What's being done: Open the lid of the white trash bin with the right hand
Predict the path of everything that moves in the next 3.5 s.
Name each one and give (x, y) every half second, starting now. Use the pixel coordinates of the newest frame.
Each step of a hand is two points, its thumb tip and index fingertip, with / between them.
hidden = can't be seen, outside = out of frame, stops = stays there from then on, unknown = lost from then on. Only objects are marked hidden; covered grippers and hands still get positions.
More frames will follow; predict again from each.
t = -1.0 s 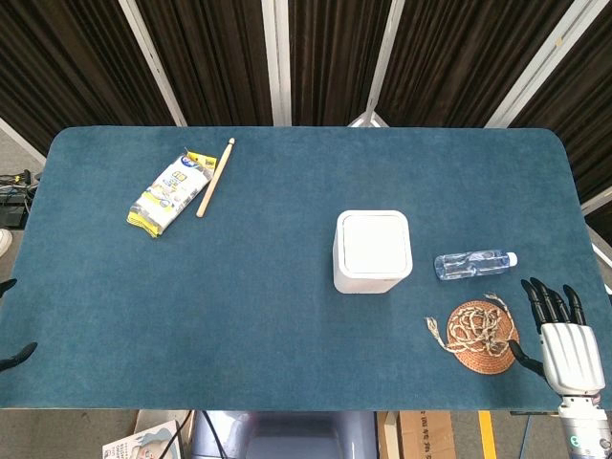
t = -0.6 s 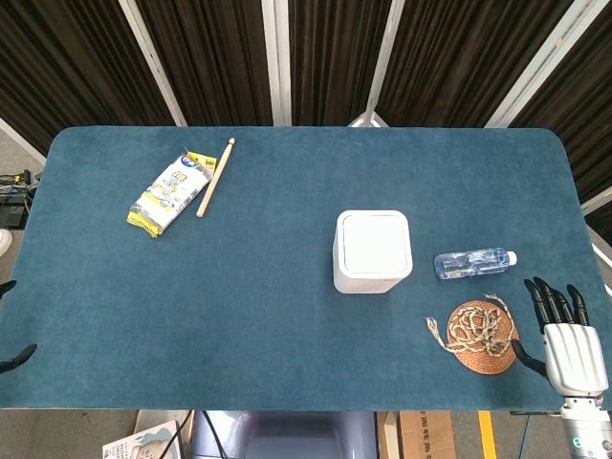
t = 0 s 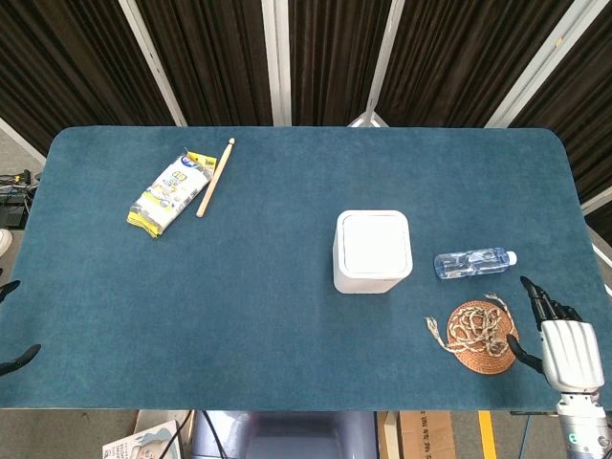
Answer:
left hand: (40, 345)/(20, 281) (36, 344)/(14, 280) (33, 341)/(8, 278) (31, 341)/(5, 278) (31, 341)/(4, 277) (29, 341)/(1, 277) (33, 342)/(7, 279) (43, 347)/(24, 283)
right hand: (508, 335)/(521, 277) (479, 324)/(464, 259) (426, 297)/(399, 257) (407, 293)/(382, 258) (400, 292)/(378, 262) (417, 282)/(406, 237) (474, 309)/(478, 251) (492, 326)/(500, 271)

